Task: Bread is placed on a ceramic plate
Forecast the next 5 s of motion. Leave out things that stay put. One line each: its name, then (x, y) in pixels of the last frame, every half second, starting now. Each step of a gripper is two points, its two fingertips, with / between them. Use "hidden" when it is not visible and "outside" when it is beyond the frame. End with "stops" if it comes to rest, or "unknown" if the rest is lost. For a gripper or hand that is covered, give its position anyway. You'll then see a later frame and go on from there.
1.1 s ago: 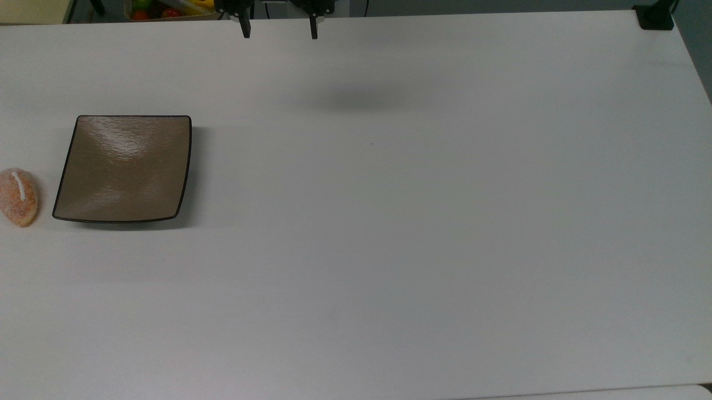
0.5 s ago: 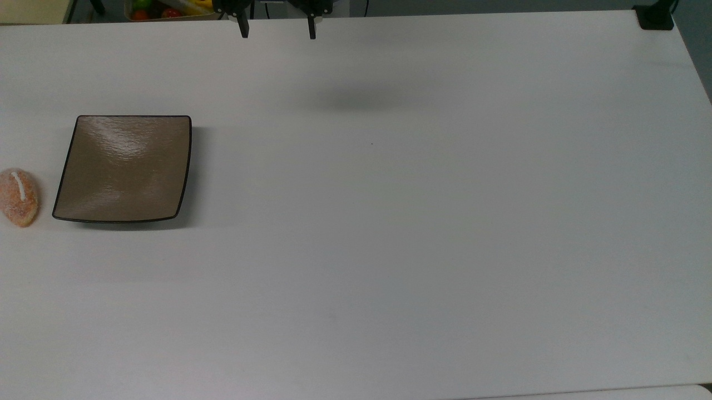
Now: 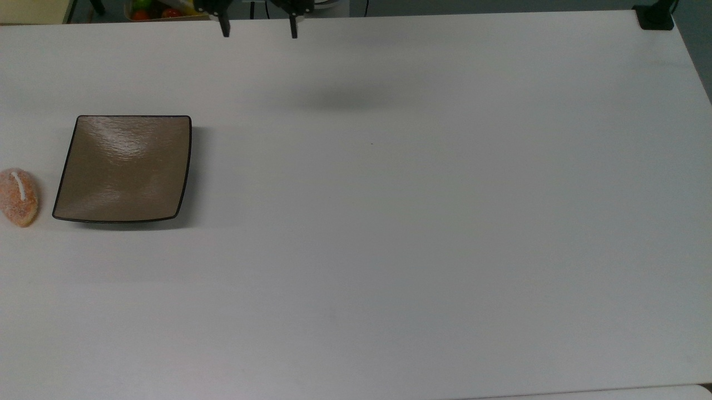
oval bread roll: (17, 197) (17, 197) (17, 197) (17, 197) (17, 197) (17, 197) (18, 198) (15, 199) (9, 198) (3, 182) (42, 154)
gripper: (230, 34)/(291, 34) (129, 42)/(194, 40) (47, 71)/(114, 71) outside/(56, 111) outside/(38, 145) outside/(39, 170) outside/(38, 179) outside/(24, 186) outside/(14, 187) outside (28, 143)/(59, 142)

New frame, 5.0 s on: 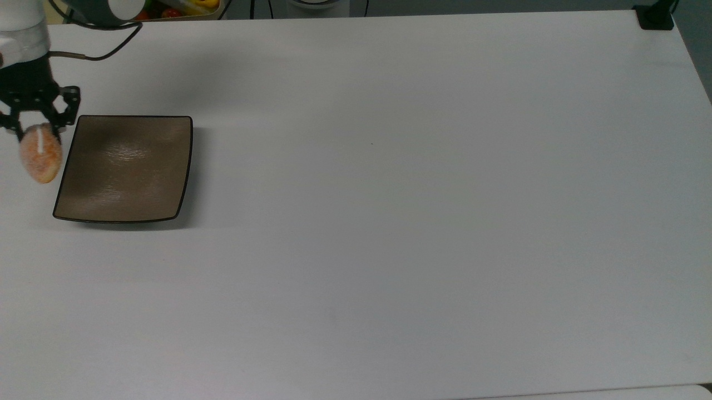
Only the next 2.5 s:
oval bread roll: (41, 153) (119, 177) (135, 177) stops
gripper: (26, 143)/(58, 142) (103, 167)/(135, 161) (101, 171)/(153, 160) (81, 158)/(139, 154) (92, 60)/(156, 63) (176, 12)/(239, 16)

